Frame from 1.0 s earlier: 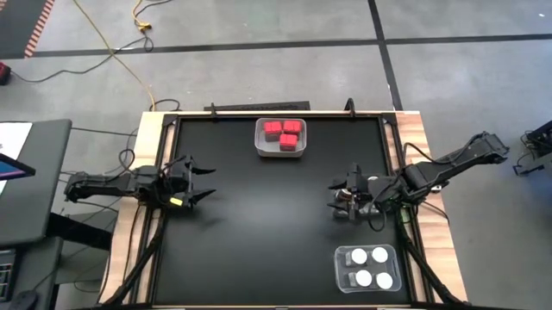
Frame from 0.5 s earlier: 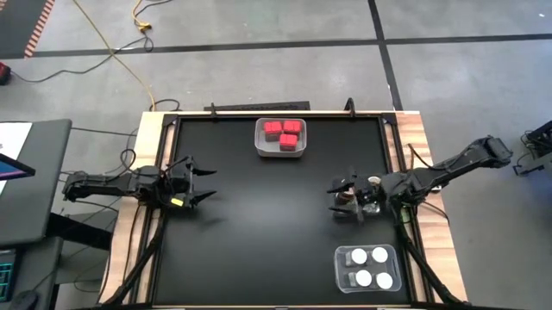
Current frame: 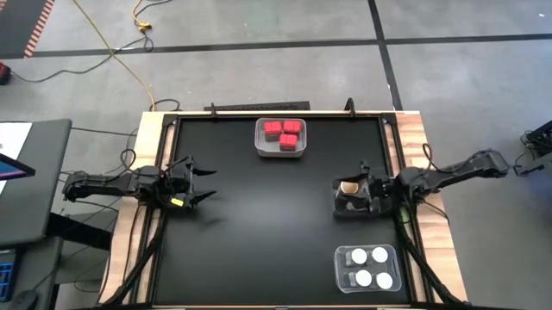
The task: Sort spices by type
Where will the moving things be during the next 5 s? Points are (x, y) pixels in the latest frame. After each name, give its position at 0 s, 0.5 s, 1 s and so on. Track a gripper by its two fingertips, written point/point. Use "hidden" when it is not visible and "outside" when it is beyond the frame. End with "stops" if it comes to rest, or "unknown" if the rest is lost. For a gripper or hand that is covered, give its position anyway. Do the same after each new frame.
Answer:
robot's right gripper: (341, 194)/(338, 178) (353, 187)/(351, 170) (348, 190)/(346, 174) stops

